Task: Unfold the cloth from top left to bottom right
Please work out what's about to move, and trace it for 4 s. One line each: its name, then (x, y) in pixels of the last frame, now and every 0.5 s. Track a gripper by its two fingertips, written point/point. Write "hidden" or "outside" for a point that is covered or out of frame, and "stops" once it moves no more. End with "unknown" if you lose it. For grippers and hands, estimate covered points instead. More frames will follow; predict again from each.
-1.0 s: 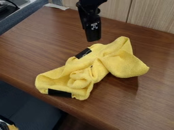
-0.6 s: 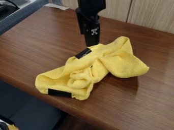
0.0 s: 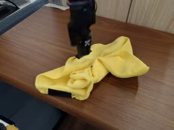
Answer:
yellow cloth: (92, 68) (92, 68) (92, 67) (90, 61) (89, 54) (87, 55) (86, 57) stops
black robot gripper: (84, 55)/(76, 45) (84, 61)/(77, 54) (82, 61)/(80, 58) (79, 42)/(77, 40) (75, 24)/(73, 22) (70, 32)/(68, 30) (66, 39)/(63, 36) (68, 40)/(58, 35) (68, 40)/(57, 34)

